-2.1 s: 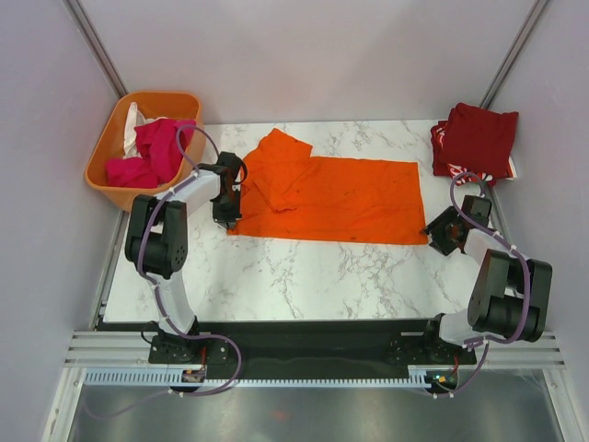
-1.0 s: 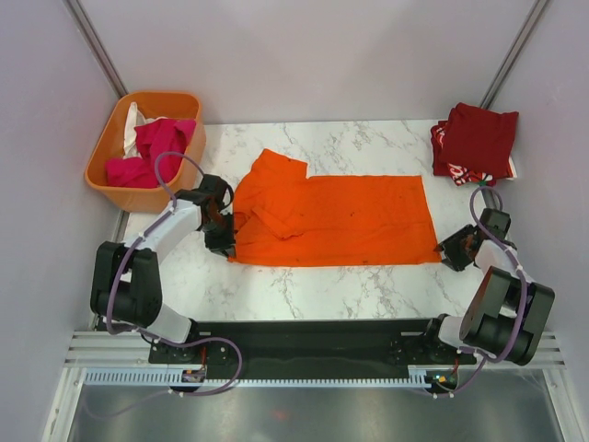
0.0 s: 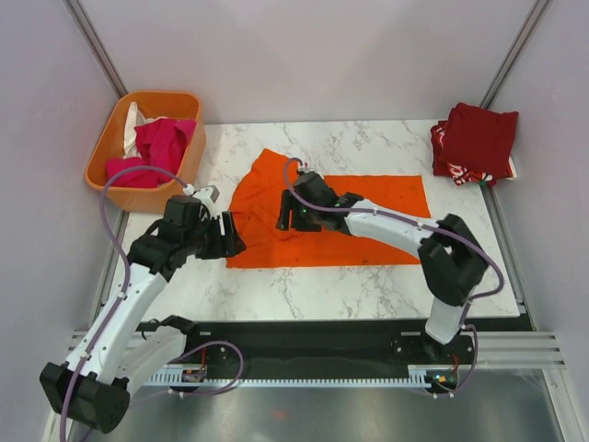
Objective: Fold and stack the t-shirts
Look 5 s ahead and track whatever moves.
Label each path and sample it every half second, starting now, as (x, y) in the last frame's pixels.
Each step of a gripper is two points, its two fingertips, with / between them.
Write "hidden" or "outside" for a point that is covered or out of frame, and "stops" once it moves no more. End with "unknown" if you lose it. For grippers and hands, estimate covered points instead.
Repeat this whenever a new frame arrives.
robot's left gripper: (223, 248)/(245, 246) (222, 244)/(242, 243) (222, 243)/(241, 242) (222, 243)/(241, 242) (222, 243)/(241, 242) (222, 243)/(241, 242) (234, 216)/(256, 213) (251, 149)/(273, 145) (255, 159)/(273, 151) (272, 159)/(276, 155) (273, 161)/(273, 161)
robot's right gripper: (279, 225)/(299, 226) (267, 235)/(287, 235) (275, 239)/(292, 236) (287, 236)/(287, 236) (287, 227)/(287, 227) (298, 207)/(321, 205) (328, 195)/(356, 196) (363, 211)/(394, 213) (368, 221)/(399, 223) (370, 229)/(402, 230) (379, 217)/(410, 221)

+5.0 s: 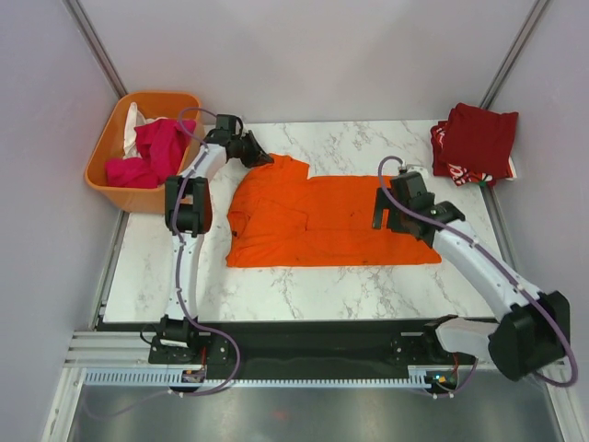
orange t-shirt: (327, 218) (327, 218) (327, 218) (330, 218) (331, 212) (333, 221) (333, 236) (333, 239) (333, 239) (332, 238) (321, 231)
robot's left gripper: (273, 161)/(273, 161) (267, 155)/(267, 155) (267, 159)/(267, 159) (267, 159)/(267, 159) (263, 144)/(263, 144) (257, 173)/(257, 173) (249, 204)/(249, 204) (243, 235)/(246, 234) (224, 248)/(250, 241) (226, 247)/(253, 239) (249, 237)/(249, 237)
robot's right gripper: (378, 221)/(410, 225) (393, 172)/(416, 180) (408, 176)/(428, 183) (419, 178)/(420, 179) (422, 171)/(422, 171) (422, 194)/(422, 194) (426, 219)/(426, 219) (421, 233)/(448, 245) (422, 226)/(451, 241) (411, 234)/(438, 247) (416, 238)/(416, 238)

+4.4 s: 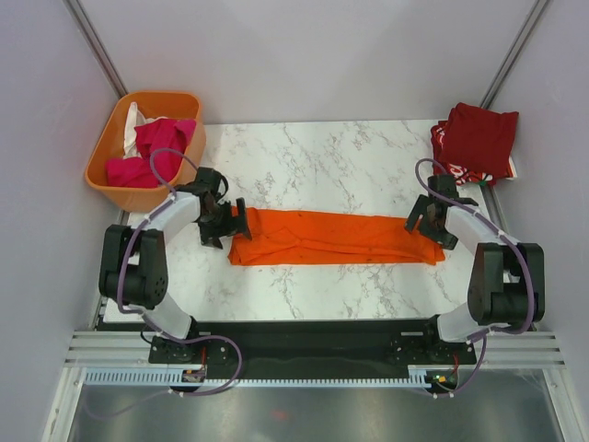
orange t-shirt: (333, 239) (322, 232) (312, 225) (296, 227) (293, 236) (293, 239) (293, 239) (295, 245) (299, 253) (303, 261) (303, 261)
robot's left gripper: (223, 246)/(250, 238) (248, 239)/(248, 239) (268, 179)/(268, 179) (292, 163)/(293, 163) (277, 154)/(300, 153) (242, 119)/(269, 118) (233, 204)/(260, 202) (227, 243)/(253, 241) (229, 244)/(254, 243) (226, 256)/(252, 253) (239, 272)/(265, 269)
robot's right gripper: (412, 232)/(440, 246) (417, 239)/(418, 239) (362, 269)/(362, 269) (294, 308)/(297, 309) (283, 309)/(306, 310) (301, 294)/(333, 293) (313, 290)/(332, 290) (296, 297)/(313, 296) (308, 310)/(308, 310) (315, 358)/(338, 353) (332, 291)/(362, 293)

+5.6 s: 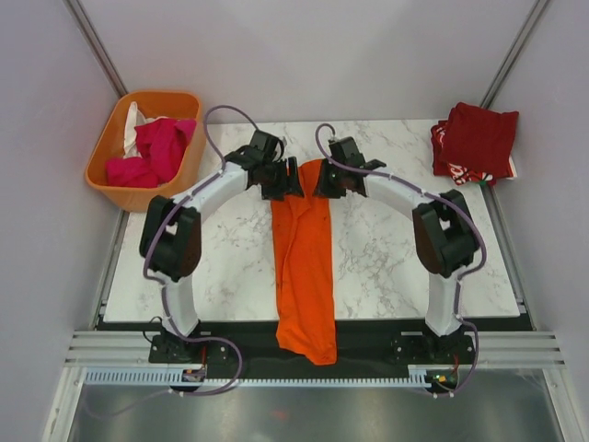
orange t-shirt: (303, 261) (303, 251) (299, 232) (299, 229) (299, 229) (299, 229) (299, 229) (299, 229) (299, 229) (300, 227) (300, 205)
robot's left gripper: (284, 200)/(303, 196) (284, 178)/(302, 174) (278, 160)/(299, 155) (261, 133)/(287, 127) (258, 280)/(285, 278) (254, 308)/(275, 303) (267, 316)/(285, 312) (278, 317)/(281, 316) (279, 317)/(280, 316) (282, 312)/(282, 312) (294, 255)/(294, 255)
robot's right gripper: (315, 195)/(320, 196) (313, 176)/(317, 178) (315, 141)/(324, 147) (325, 106)/(343, 111) (336, 233)/(351, 234) (335, 296)/(350, 296) (325, 308)/(339, 306) (323, 308)/(332, 307) (327, 309)/(327, 309) (332, 306)/(332, 306) (328, 242)/(328, 242)

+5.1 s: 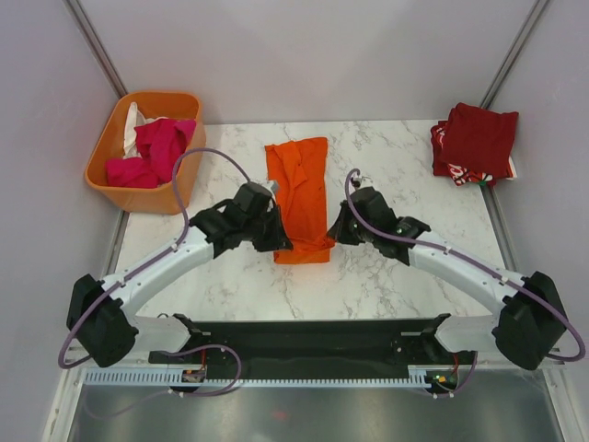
orange t-shirt: (300, 202) (300, 195) (299, 191) (299, 191) (299, 191) (299, 191) (299, 193) (299, 205) (299, 223) (296, 219) (295, 213)
robot's left gripper: (291, 247)/(291, 247) (287, 204)/(287, 204) (287, 190)/(287, 190) (260, 188)/(282, 179) (266, 236)/(288, 231) (269, 242)/(290, 236) (280, 244)/(281, 244) (287, 252)/(287, 252) (281, 274)/(281, 274) (279, 253)/(279, 253) (269, 209)/(269, 209)
robot's right gripper: (329, 234)/(329, 234) (327, 196)/(327, 196) (320, 179)/(321, 180) (326, 162)/(348, 167) (328, 230)/(348, 235) (315, 234)/(333, 240) (313, 235)/(327, 239) (321, 247)/(321, 247) (330, 273)/(330, 273) (324, 234)/(324, 234) (316, 203)/(316, 203)

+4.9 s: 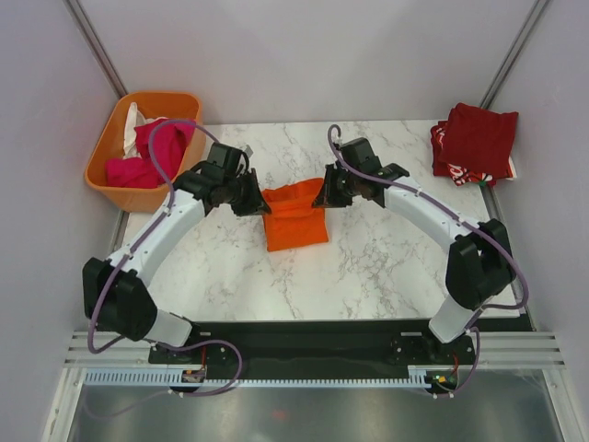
orange t-shirt: (294, 215) (294, 209) (292, 205) (292, 203) (292, 202) (287, 196) (275, 191) (275, 191) (274, 192) (275, 191) (325, 165)
robot's left gripper: (269, 211)/(269, 211) (271, 189)/(271, 189) (254, 183)/(275, 174) (243, 171)/(258, 165) (275, 186)/(278, 185) (268, 185)/(270, 184) (254, 178)/(277, 169) (236, 212)/(263, 205) (229, 247)/(255, 242) stops
robot's right gripper: (316, 205)/(316, 205) (313, 186)/(313, 186) (297, 168)/(315, 173) (327, 137)/(332, 139) (298, 184)/(298, 184) (294, 158)/(299, 168) (314, 137)/(325, 146) (302, 172)/(318, 180) (288, 187)/(295, 190) (297, 185)/(297, 185) (344, 157)/(344, 157)

